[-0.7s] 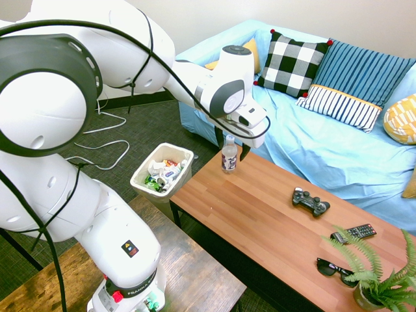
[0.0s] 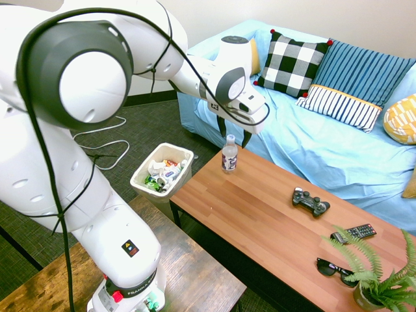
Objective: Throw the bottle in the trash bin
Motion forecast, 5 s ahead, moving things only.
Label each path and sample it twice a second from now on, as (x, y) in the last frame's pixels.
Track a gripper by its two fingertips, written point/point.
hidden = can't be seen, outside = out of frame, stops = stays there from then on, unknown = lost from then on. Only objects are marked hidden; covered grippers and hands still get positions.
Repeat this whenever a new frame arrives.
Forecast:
clear plastic bottle: (229, 155) (229, 155) (229, 155) (229, 155) (229, 155) (230, 155) (211, 152) (183, 148) (166, 147) (170, 154) (175, 160)
gripper: (244, 148)/(226, 137) (239, 131)/(223, 123) (238, 140)/(223, 132) (239, 146)/(225, 138) (238, 146)/(224, 137) (236, 145)/(227, 139) (224, 128)/(218, 125) (175, 120)/(170, 119) (162, 135)/(157, 134) (165, 134)/(161, 133) (166, 132)/(158, 130)

